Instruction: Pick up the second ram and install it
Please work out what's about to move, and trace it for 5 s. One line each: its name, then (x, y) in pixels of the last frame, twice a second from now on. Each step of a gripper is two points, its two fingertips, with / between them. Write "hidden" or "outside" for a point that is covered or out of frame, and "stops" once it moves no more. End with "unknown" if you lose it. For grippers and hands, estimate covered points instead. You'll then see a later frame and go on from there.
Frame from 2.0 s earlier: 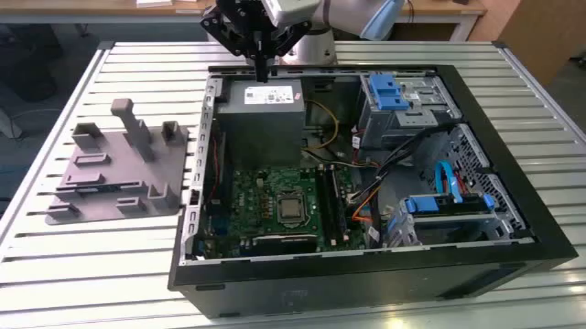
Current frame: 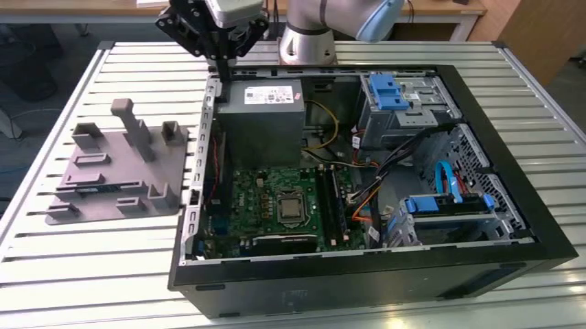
gripper: (230, 82)/(230, 82) (218, 82)/(217, 82) (207, 82)/(207, 82) (195, 82)/(195, 82) (182, 83)/(182, 83) (171, 83)/(171, 83) (159, 83)/(159, 83) (147, 84)/(147, 84) (135, 84)/(135, 84) (122, 84)/(122, 84) (112, 85)/(112, 85)

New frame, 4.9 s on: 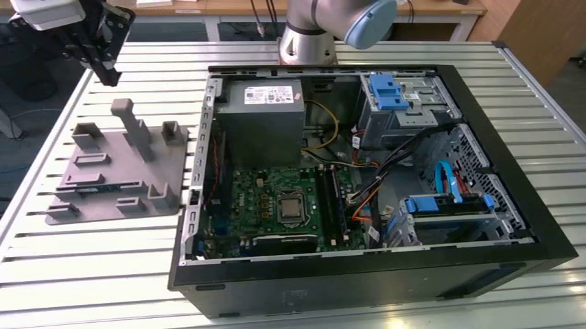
gripper: (114, 85)/(114, 85) (104, 85)/(104, 85) (93, 85)/(93, 85) (83, 85)/(83, 85) (73, 86)/(73, 86) (63, 86)/(62, 86) (53, 86)/(53, 86) (47, 87)/(47, 87) (40, 87)/(40, 87) (32, 87)/(31, 87) (23, 88)/(23, 88)

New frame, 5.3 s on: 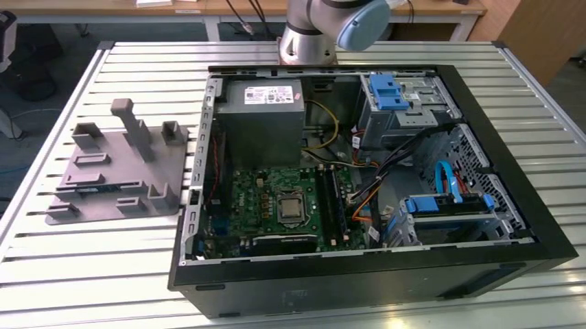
gripper: (17, 88)/(17, 88) (8, 88)/(8, 88) outside outside outside outside outside outside outside outside outside

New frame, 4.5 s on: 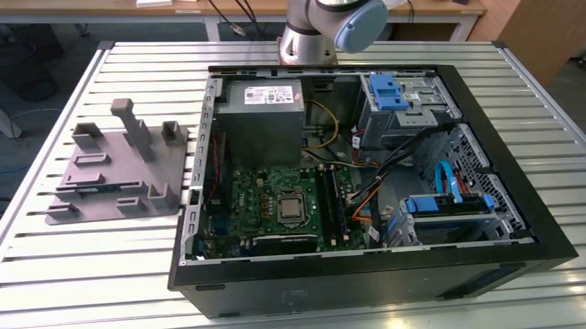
gripper: outside outside (8, 99)/(8, 99) (21, 101)/(21, 101) (34, 103)/(34, 103) (49, 105)/(49, 105) (57, 110)/(57, 110) (59, 116)/(59, 116) (62, 120)/(62, 120) stops

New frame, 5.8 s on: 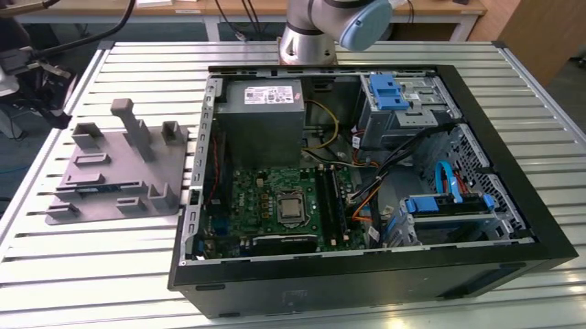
gripper: (66, 126)/(66, 126) (67, 127)/(67, 127) (68, 129)/(68, 129) (69, 130)/(69, 130) (71, 132)/(70, 132) (72, 133)/(71, 133) (73, 134)/(73, 134) (74, 136)/(74, 136) (75, 138)/(75, 138) stops

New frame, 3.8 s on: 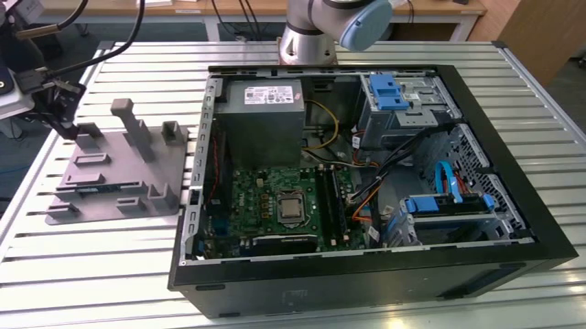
gripper: (75, 137)/(75, 137) (76, 138)/(76, 138) (77, 140)/(77, 140) (78, 141)/(78, 141) (80, 143)/(79, 143) (81, 144)/(81, 144) (82, 146)/(82, 146) (82, 150)/(82, 150) (83, 152)/(83, 152) (84, 154)/(84, 154) (86, 156)/(86, 156)

